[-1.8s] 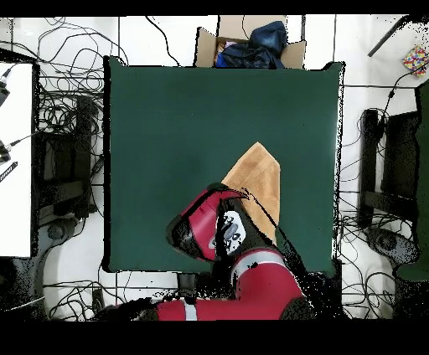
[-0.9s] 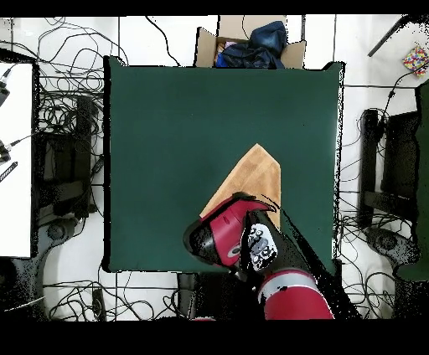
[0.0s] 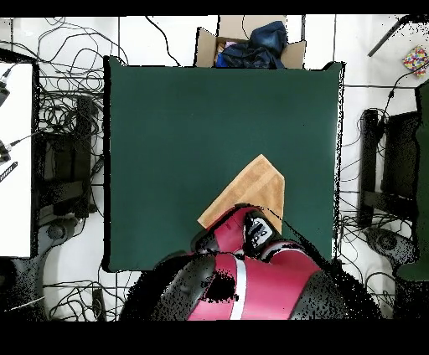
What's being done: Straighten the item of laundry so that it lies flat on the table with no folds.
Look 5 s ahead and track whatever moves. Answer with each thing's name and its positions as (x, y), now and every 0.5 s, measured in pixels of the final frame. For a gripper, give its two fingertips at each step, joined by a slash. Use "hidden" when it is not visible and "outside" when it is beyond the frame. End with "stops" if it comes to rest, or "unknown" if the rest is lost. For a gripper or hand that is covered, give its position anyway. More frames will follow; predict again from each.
gripper: (259, 283)/(259, 283) (256, 283)/(256, 283) (252, 287)/(257, 277) (252, 287)/(257, 276) (248, 274)/(254, 264) (241, 256)/(248, 247) (234, 256)/(242, 247) (218, 240)/(224, 231) (220, 244)/(226, 234) (234, 251)/(240, 242) (234, 249)/(240, 240)

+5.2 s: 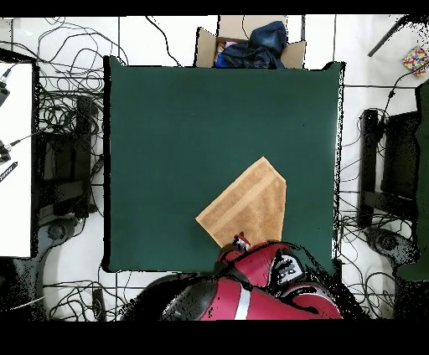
orange towel: (248, 218) (248, 218) (248, 218) (248, 218) (248, 218) (248, 218) (247, 217) (240, 213) (234, 210) (232, 207) (232, 207)
gripper: (232, 247)/(238, 238) (231, 244)/(234, 239) (231, 241)/(231, 241) (232, 240)/(232, 240) (234, 238)/(234, 238) (234, 238)/(234, 238) (231, 236)/(231, 236) (218, 228)/(218, 228) (209, 222)/(209, 222) (208, 217)/(208, 217) (204, 197)/(204, 197)

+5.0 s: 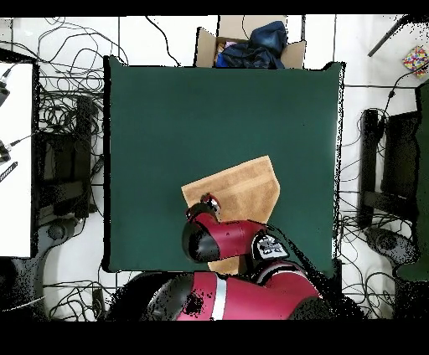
gripper: (204, 197)/(204, 197) (203, 185)/(203, 185) (202, 189)/(202, 189) (202, 209)/(202, 209) (204, 213)/(204, 213) stops

